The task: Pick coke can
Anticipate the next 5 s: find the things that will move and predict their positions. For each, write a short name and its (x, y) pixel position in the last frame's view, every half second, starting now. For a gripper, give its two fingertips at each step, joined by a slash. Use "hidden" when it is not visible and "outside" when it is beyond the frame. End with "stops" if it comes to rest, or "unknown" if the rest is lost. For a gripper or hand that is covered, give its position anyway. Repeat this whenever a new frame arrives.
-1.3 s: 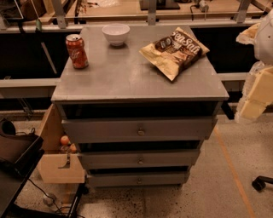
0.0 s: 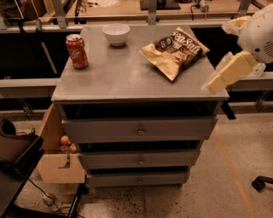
red coke can: (77, 52) (77, 52) (77, 52) (77, 52) (77, 52) (77, 52) (77, 52) (77, 52) (77, 52) (73, 51) (70, 51)
robot gripper: (206, 90)/(224, 27) (177, 74)/(201, 17) (168, 69)/(194, 14) (149, 62)/(176, 12) (124, 51)/(151, 6) (100, 46)/(125, 7) (81, 46)/(104, 13) (65, 50)/(86, 21) (56, 55)/(76, 28) (54, 58)/(70, 33) (53, 57)/(65, 37)

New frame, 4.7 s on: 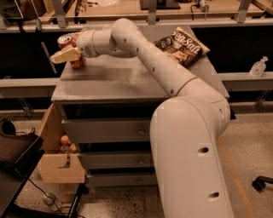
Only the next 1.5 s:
red coke can: (72, 51) (69, 51) (67, 52) (66, 52)
robot gripper: (53, 59)/(68, 35) (53, 55)/(64, 38) (52, 53)/(61, 40) (52, 52)/(59, 41)

